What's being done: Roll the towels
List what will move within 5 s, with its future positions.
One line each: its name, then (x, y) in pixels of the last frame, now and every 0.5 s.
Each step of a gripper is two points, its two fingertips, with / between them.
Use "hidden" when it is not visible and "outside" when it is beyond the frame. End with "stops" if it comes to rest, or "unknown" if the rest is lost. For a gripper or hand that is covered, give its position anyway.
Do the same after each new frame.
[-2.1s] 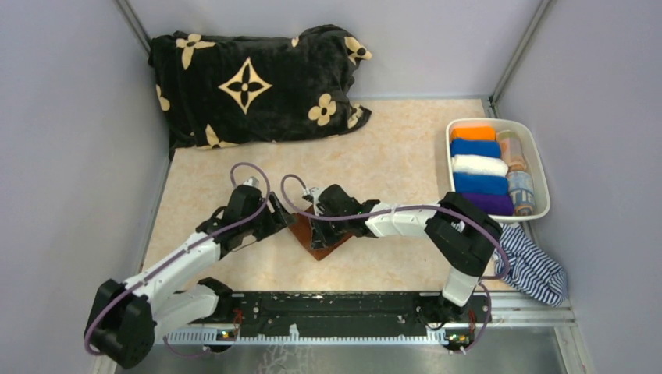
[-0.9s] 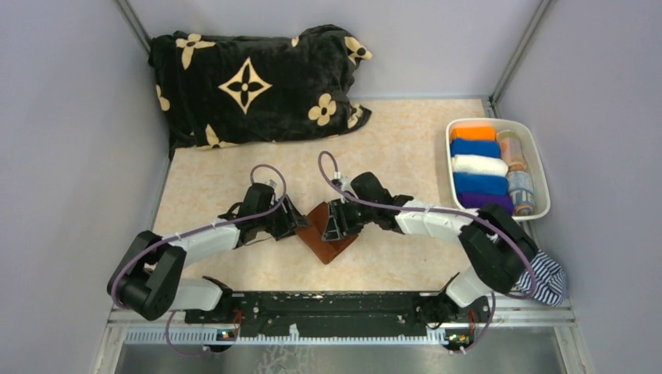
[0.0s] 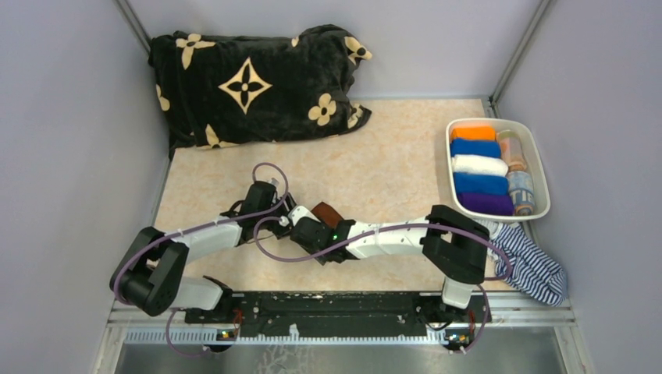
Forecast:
robot's left gripper: (298, 230)/(311, 222) (281, 229)/(298, 218) (281, 244)/(298, 232) (291, 237)/(305, 227) (294, 234)/(308, 224) (296, 232)/(311, 222) (288, 240)/(304, 227) (293, 239)/(308, 226) (294, 236)/(307, 224) (299, 233)/(309, 224) (300, 232)/(311, 223)
robot's right gripper: (321, 251)/(329, 242) (316, 250)/(321, 245) (313, 253)/(316, 252) (319, 246)/(329, 240) (309, 249)/(320, 235) (318, 248)/(326, 236) (318, 245)/(324, 237) (312, 244)/(319, 239) (309, 249)/(315, 245) (310, 248)/(322, 238) (304, 248)/(318, 234)

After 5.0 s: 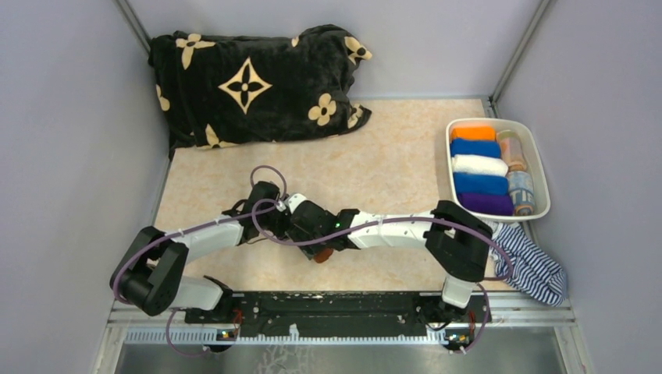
brown towel: (314, 239) (314, 238) (325, 235) (359, 219) (426, 182) (457, 192) (485, 203) (481, 192) stops
robot's left gripper: (300, 232)/(311, 223) (302, 232)/(314, 221) (300, 227)/(316, 214) (259, 183)/(277, 169) (242, 175)/(264, 166) (243, 179)/(265, 171) (245, 182)/(267, 174) (246, 183)/(268, 175) (247, 183)/(269, 175) stops
robot's right gripper: (304, 248)/(318, 235) (307, 246)/(320, 235) (312, 243)/(323, 234) (344, 223)/(355, 218) (431, 165)/(443, 171) (489, 190)/(497, 199) (492, 199)/(499, 208) (485, 189)/(491, 197) (481, 192)/(486, 201) (478, 185)/(488, 201) (477, 179)/(491, 200)

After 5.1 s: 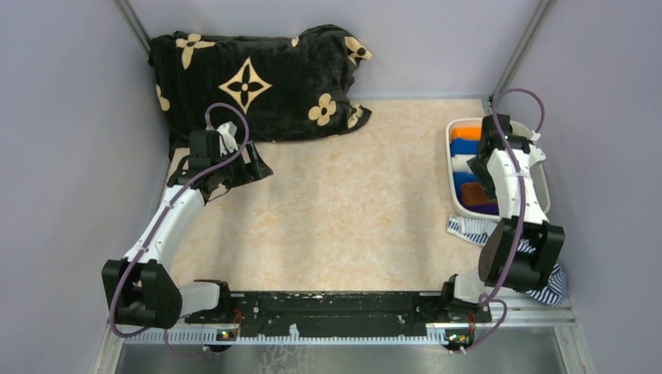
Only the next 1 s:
robot's left gripper: (249, 178)/(271, 171) (238, 170)/(264, 168) (193, 173)/(223, 170)
robot's right gripper: (479, 177)/(494, 199) (495, 168)/(521, 196) (484, 174)/(519, 193)

